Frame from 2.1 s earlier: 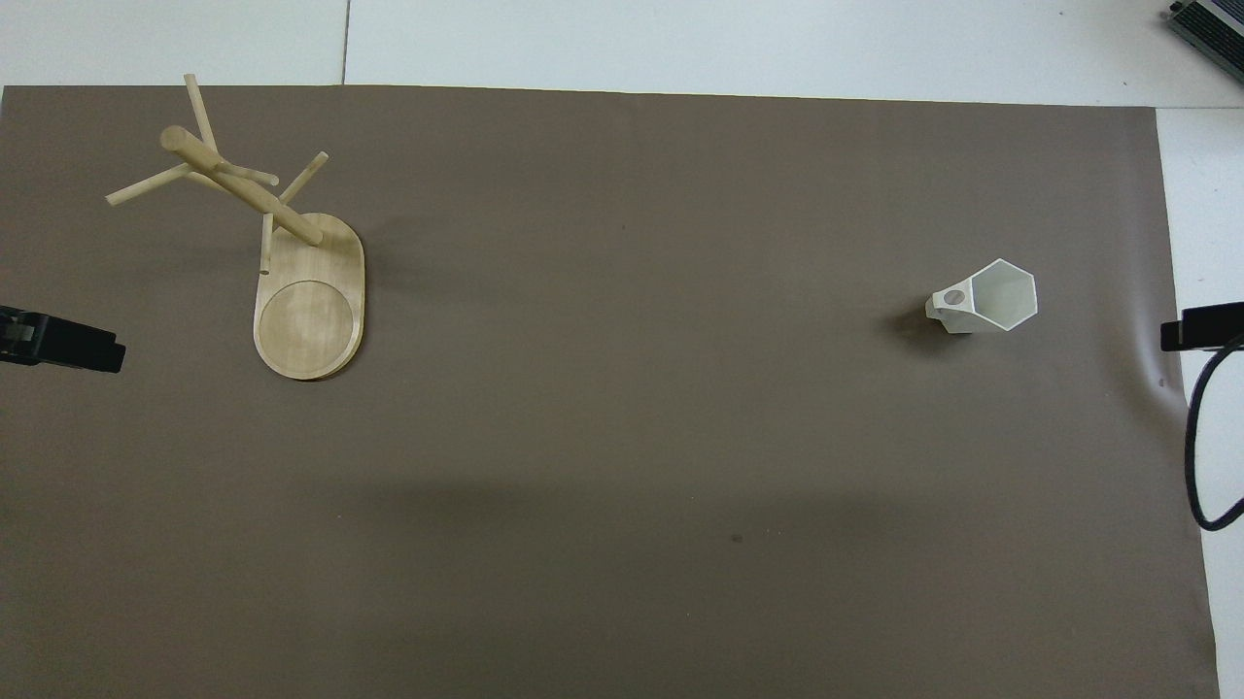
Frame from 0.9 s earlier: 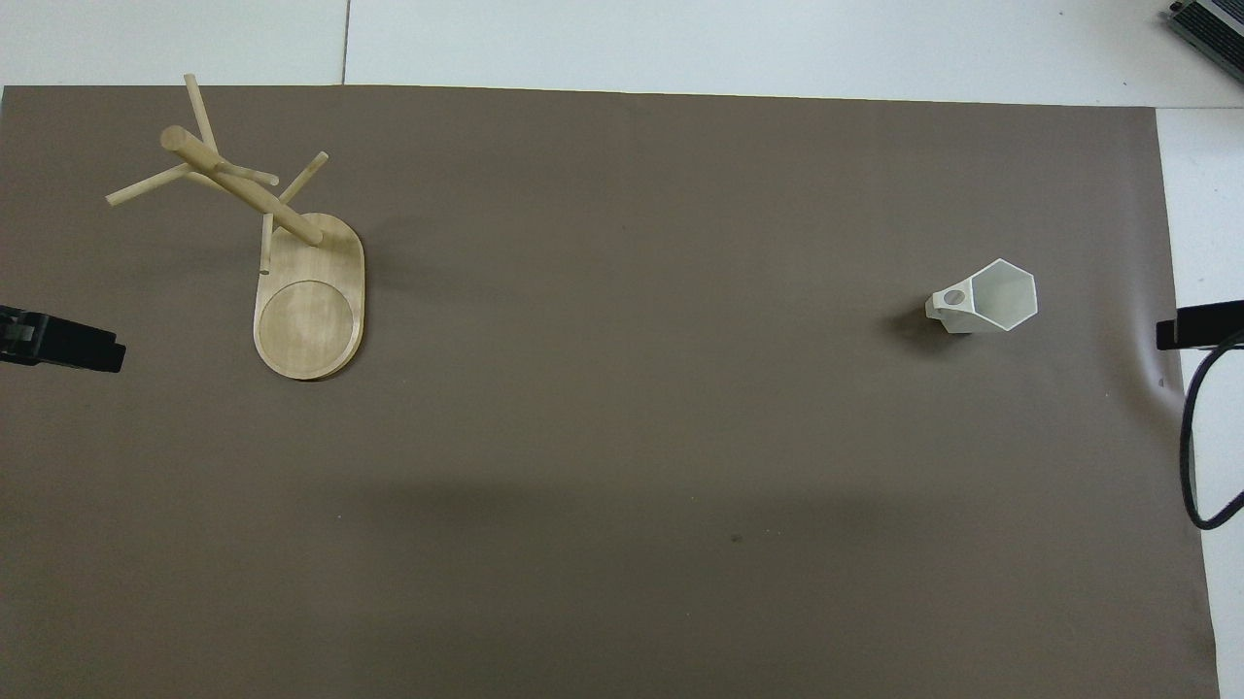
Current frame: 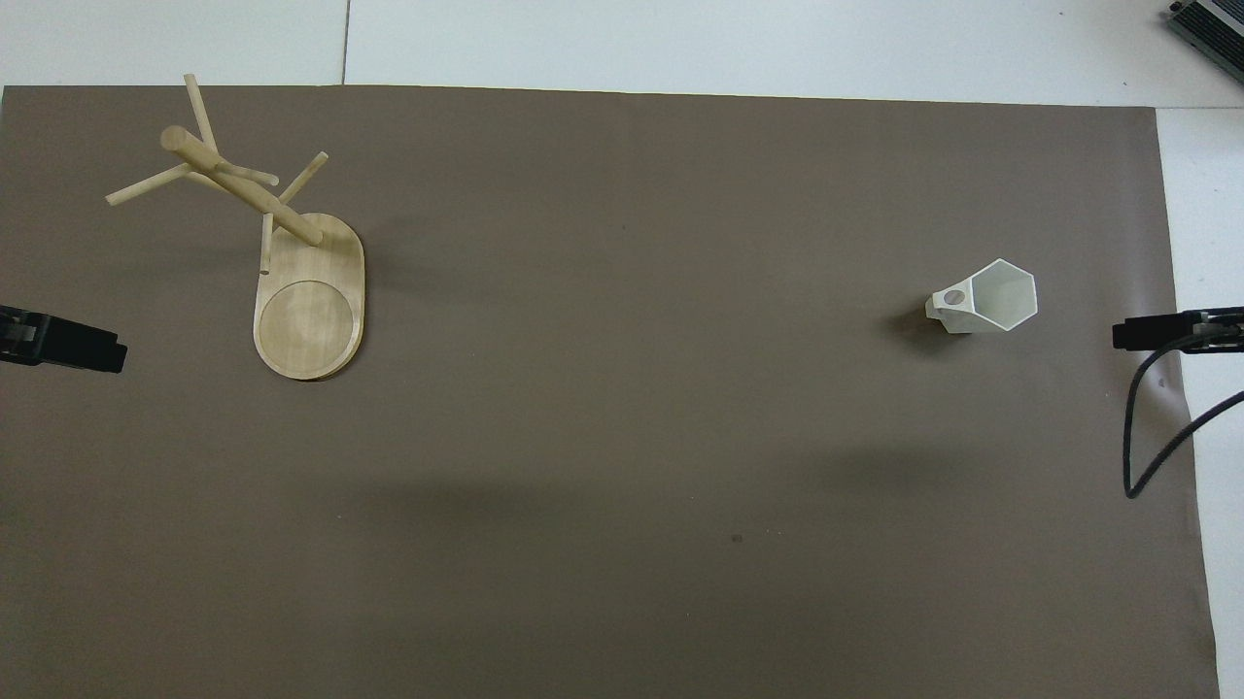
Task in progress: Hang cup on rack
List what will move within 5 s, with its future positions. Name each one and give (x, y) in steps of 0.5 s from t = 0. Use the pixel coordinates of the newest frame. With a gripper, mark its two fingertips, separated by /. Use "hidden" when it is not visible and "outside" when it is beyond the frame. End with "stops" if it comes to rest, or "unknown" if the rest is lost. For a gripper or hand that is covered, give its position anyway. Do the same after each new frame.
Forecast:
white hexagonal cup: (985, 297) (985, 297) (985, 297) (985, 297) (985, 297) (979, 301) (947, 303) (899, 263) (811, 246) (669, 270) (534, 251)
robot's left gripper: (109, 357)/outside (110, 356)/outside (110, 353)/outside (110, 352)/outside (110, 352)/outside (105, 351)/outside (103, 351)/outside (112, 352)/outside (126, 347)/(15, 330) (160, 328)/(58, 310) (238, 328)/(164, 270)
robot's right gripper: (1214, 333)/(1120, 336) (1128, 304)/(1046, 306) (1092, 285)/(1018, 290) (1061, 292)/(993, 291) (1041, 294)/(999, 292) (1007, 307)/(1005, 307) (974, 311)/(972, 311) (929, 266)/(926, 266) (842, 254)/(839, 254) (695, 272)/(692, 273) (572, 255)/(568, 255)

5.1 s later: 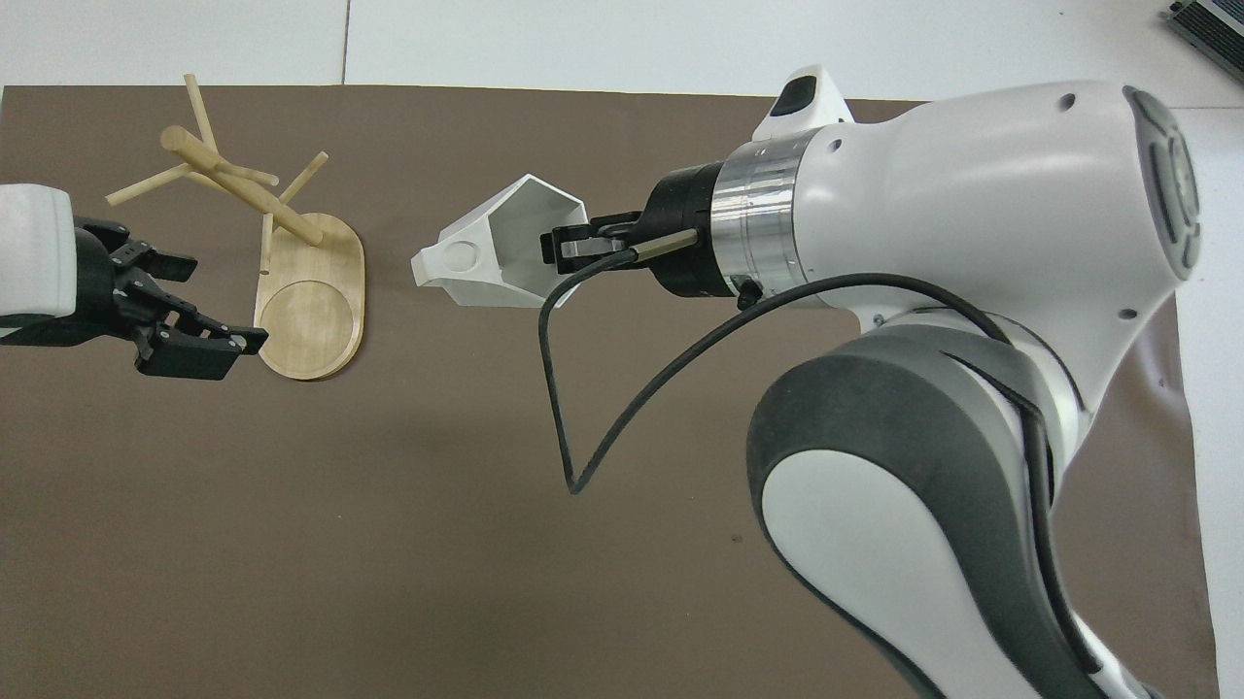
white hexagonal cup: (505, 245) (431, 251) (411, 263) (394, 275) (380, 288) (373, 293) (373, 295) (373, 300) (377, 298) (379, 292) (376, 284)
robot's left gripper: (253, 336)/(186, 269) (273, 340)/(223, 250) (299, 349)/(260, 252) (304, 353)/(266, 257) (261, 345)/(217, 252) (282, 344)/(240, 248) (323, 356)/(293, 248) (354, 376)/(328, 264) (361, 356)/(342, 277) stops
robot's right gripper: (555, 248)/(551, 248) (481, 255)/(477, 256) (465, 264)/(461, 264) (445, 280)/(441, 281) (436, 289)/(432, 290) (429, 296)/(425, 296) (429, 296)/(425, 297) (429, 302)/(425, 302) (432, 299)/(428, 299) (444, 298)/(418, 302) (490, 293)/(390, 306)

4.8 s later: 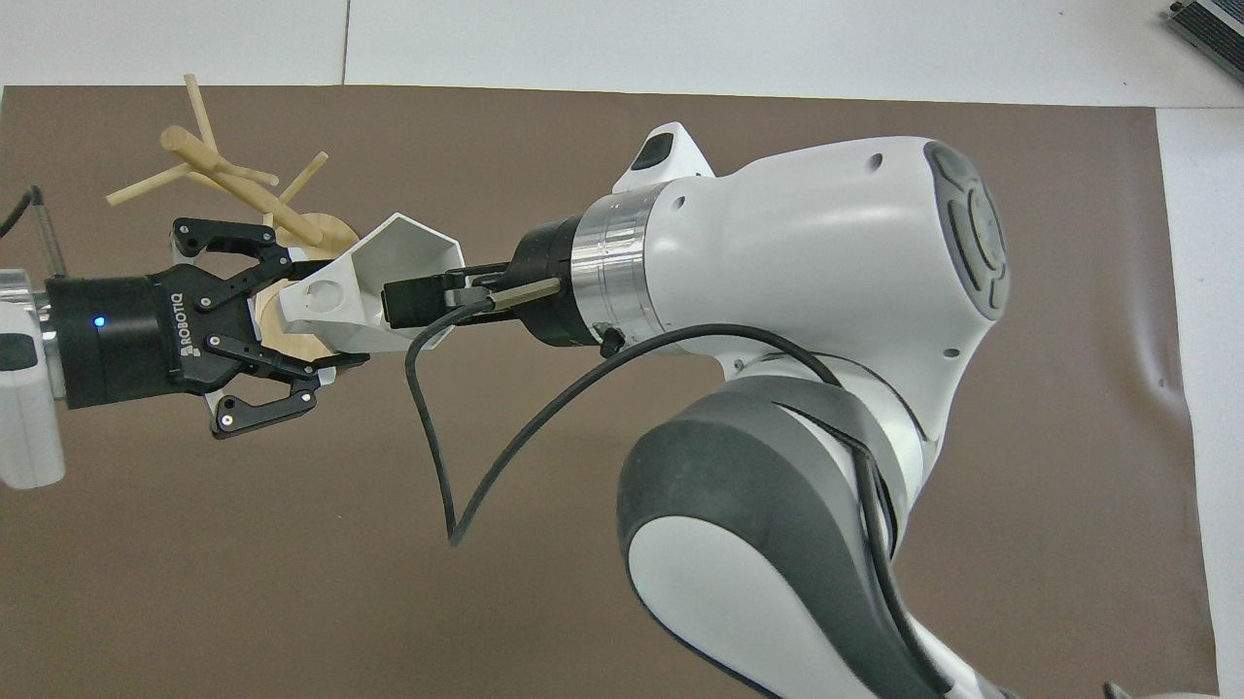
white hexagonal cup: (379, 287) (369, 277) (373, 261) (379, 253) (370, 249) (362, 228) (328, 190) (310, 186) (261, 171) (266, 178) (274, 184)
robot's left gripper: (362, 351)/(341, 271) (354, 341)/(331, 263) (357, 323)/(321, 256) (376, 321)/(330, 273) (383, 306)/(336, 275) (380, 284)/(333, 259) (345, 248)/(296, 223) (338, 242)/(290, 225) (293, 223)/(245, 213) (305, 221)/(262, 224) (314, 219)/(276, 235)
robot's right gripper: (478, 294)/(394, 305) (502, 285)/(402, 296) (632, 268)/(541, 262) (874, 277)/(779, 275) (1073, 286)/(974, 271) (1205, 314)/(1097, 299) (1196, 351)/(1091, 332) (1128, 357)/(1022, 331) (1186, 355)/(1080, 336) (1182, 366)/(1077, 351) (1236, 345)/(1127, 334)

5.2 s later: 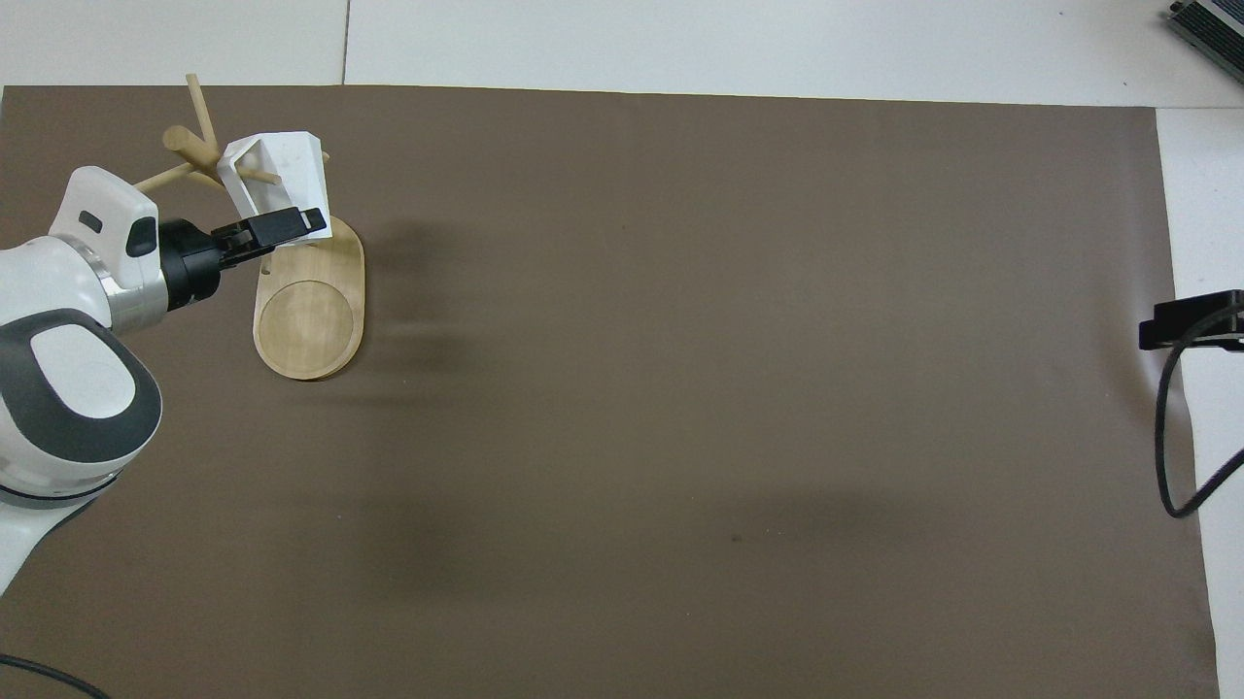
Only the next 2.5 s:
robot's left gripper: (316, 214)/(269, 233) (308, 212)/(246, 223) (208, 294)/(120, 288) (128, 337)/(18, 325) (130, 368)/(21, 356) (98, 359)/outside
robot's right gripper: outside/(1154, 336) outside/(1182, 342) outside/(1166, 357) stops

